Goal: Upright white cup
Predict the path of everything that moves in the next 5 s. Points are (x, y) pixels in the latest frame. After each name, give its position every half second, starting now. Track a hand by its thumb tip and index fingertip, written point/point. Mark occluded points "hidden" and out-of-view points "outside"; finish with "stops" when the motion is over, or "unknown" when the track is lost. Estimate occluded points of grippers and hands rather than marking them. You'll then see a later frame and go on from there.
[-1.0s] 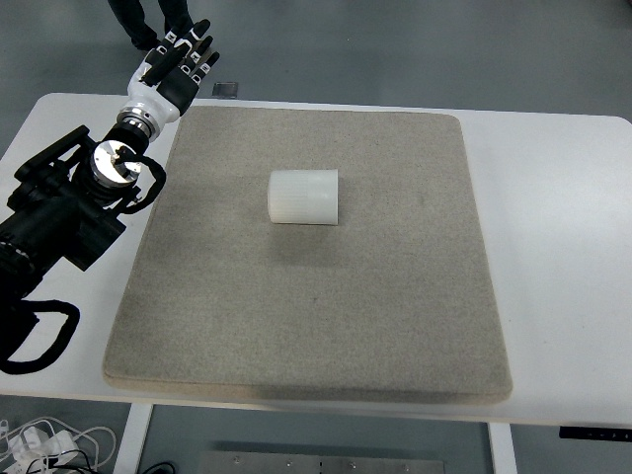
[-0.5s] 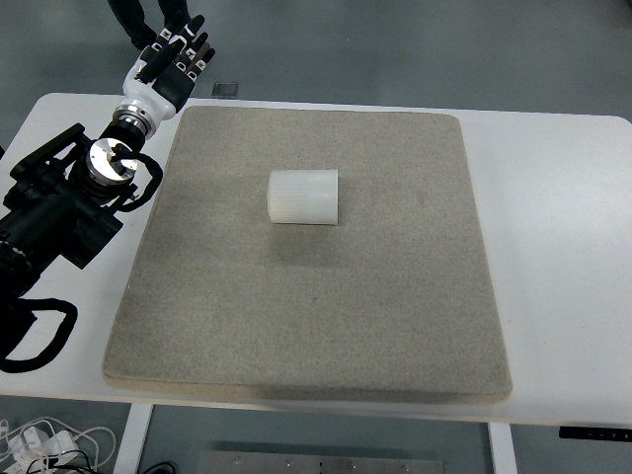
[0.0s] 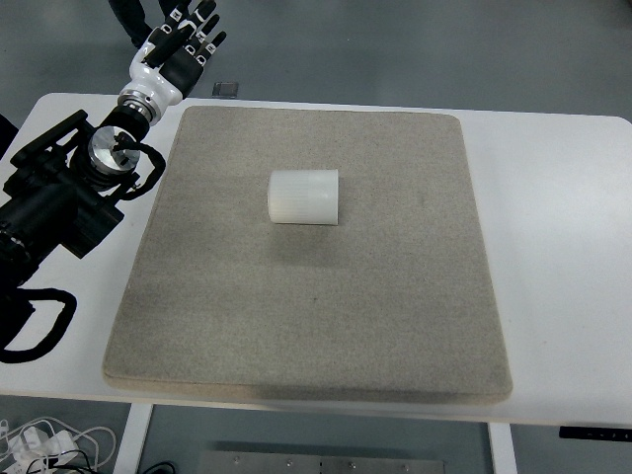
white cup: (303, 197) (303, 197) (303, 197) (303, 197) (303, 197) (304, 197) (302, 198) (312, 166) (319, 138) (298, 114) (266, 103)
black and white robot hand: (191, 28)/(187, 0) (286, 53)/(270, 2) (318, 134)/(328, 64) (318, 194)/(346, 127) (312, 213)/(345, 151) (317, 220)/(349, 163) (318, 225)/(348, 177) (329, 189)/(355, 139) (333, 151)/(348, 97) (308, 121)/(312, 62) (271, 109)/(266, 47)

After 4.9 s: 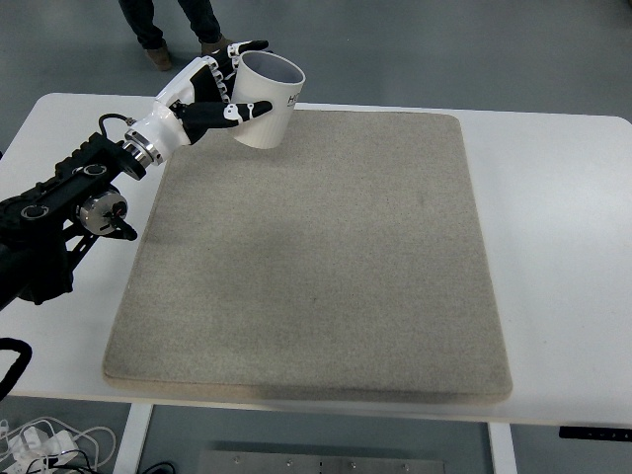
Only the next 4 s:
white cup: (267, 100) (264, 115) (271, 143) (280, 154) (286, 153) (280, 168) stops
black and white robot hand: (272, 106)/(268, 43) (270, 122)/(262, 61) (281, 151)/(271, 92) (289, 163)/(280, 105) (293, 163)/(277, 95) (297, 156)/(280, 85) (276, 81)/(251, 20) (213, 14)/(183, 1) (169, 53)/(159, 8)

